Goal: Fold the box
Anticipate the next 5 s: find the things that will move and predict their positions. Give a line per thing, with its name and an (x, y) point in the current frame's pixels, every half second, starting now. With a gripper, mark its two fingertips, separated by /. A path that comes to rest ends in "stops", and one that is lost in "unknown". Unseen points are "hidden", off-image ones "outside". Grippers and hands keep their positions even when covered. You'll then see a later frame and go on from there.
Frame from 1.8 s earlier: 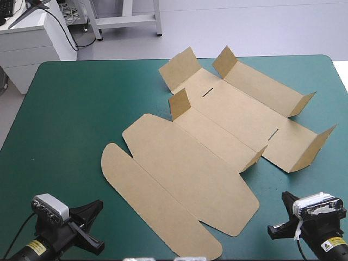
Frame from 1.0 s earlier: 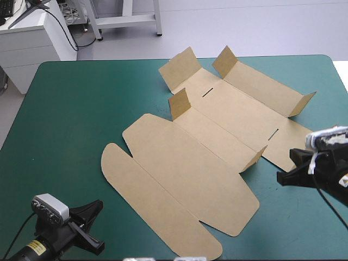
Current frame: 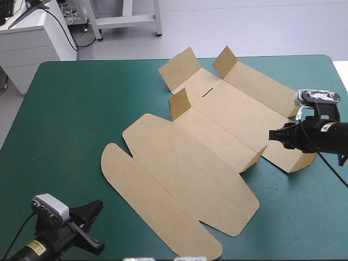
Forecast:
brown cardboard box: (211, 150) (211, 150) (211, 150) (211, 150) (211, 150) (210, 149) (209, 149) (210, 149) (215, 142) (188, 149) (162, 160)
right gripper: (285, 146)/(285, 125) (277, 151)/(272, 135) (270, 156)/(259, 145) (265, 159)/(252, 151) (262, 160)/(253, 154) (257, 159)/(252, 157) (253, 158)/(251, 157) (255, 157)/(253, 156) (261, 131)/(258, 131) (229, 123)/(227, 123) (194, 119)/(192, 121)

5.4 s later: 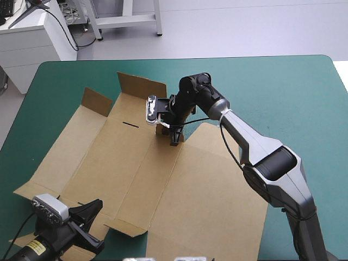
left gripper: (99, 200)/(102, 204) (99, 200)/(102, 204) (99, 200)/(102, 204) (99, 200)/(102, 204) (99, 200)/(102, 204) (99, 200)/(102, 204) (99, 200)/(102, 204) (99, 201)/(102, 204) (84, 185)/(86, 191) (54, 154)/(55, 164) (24, 123)/(24, 137)
right gripper: (166, 130)/(165, 133) (165, 128)/(164, 131) (163, 130)/(163, 133) (162, 132)/(161, 135) (165, 127)/(163, 136) (203, 97)/(199, 103) (274, 76)/(272, 74) (313, 133)/(314, 126) (307, 186)/(308, 179) (304, 188)/(306, 182) (301, 190)/(303, 185)

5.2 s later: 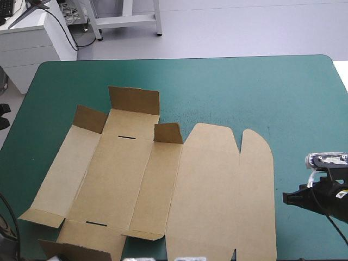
brown cardboard box: (154, 183) (154, 183) (154, 183) (154, 183) (154, 183) (154, 183) (156, 182) (166, 180) (175, 179) stops
left gripper: (9, 108)/(9, 123) (16, 117)/(15, 132) (22, 127)/(21, 141) (32, 136)/(26, 144) (49, 157)/(37, 161) (60, 176)/(46, 179) (68, 184)/(56, 186) (80, 186)/(70, 188) (91, 183)/(80, 186) (95, 176)/(81, 181) (99, 176)/(85, 180)
right gripper: (300, 190)/(301, 186) (296, 191)/(297, 187) (292, 192)/(293, 188) (290, 192)/(291, 189) (290, 192)/(291, 189) (290, 192)/(291, 189) (288, 193)/(290, 189) (284, 195)/(285, 191) (281, 197)/(283, 193) stops

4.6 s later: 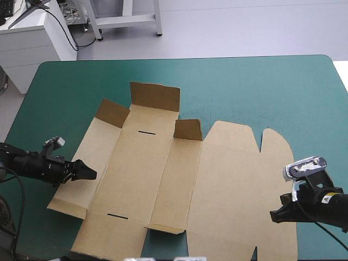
brown cardboard box: (176, 179) (176, 179) (179, 179) (175, 179) (177, 175) (191, 169) (205, 168) (211, 169) (219, 173) (228, 178) (228, 177)
left gripper: (96, 175)/(82, 179) (100, 177)/(86, 181) (94, 182)/(89, 183) (91, 177)/(87, 179) (92, 161)/(89, 163) (109, 135)/(106, 136) (137, 120)/(135, 118) (165, 110)/(164, 106) (184, 113)/(184, 108) (198, 125)/(198, 119) (199, 126)/(199, 120)

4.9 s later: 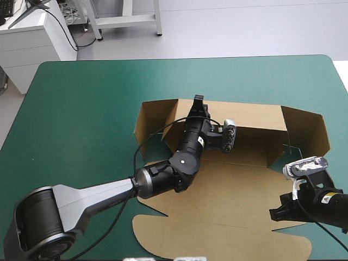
right gripper: (280, 198)/(282, 195) (287, 182)/(289, 178) (295, 165)/(296, 161) (302, 135)/(304, 129) (297, 103)/(298, 87) (298, 98)/(299, 89) (298, 98)/(300, 94) (297, 99)/(298, 95) (292, 106)/(293, 101) (292, 115)/(293, 110) (293, 146)/(293, 128)

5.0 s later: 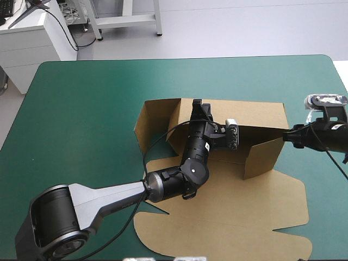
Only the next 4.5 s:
right gripper: (293, 146)/(294, 127) (289, 158)/(287, 140) (285, 162)/(275, 147) (273, 158)/(265, 144) (272, 155)/(264, 140) (275, 149)/(268, 135) (278, 143)/(275, 131) (279, 138)/(276, 128) stops

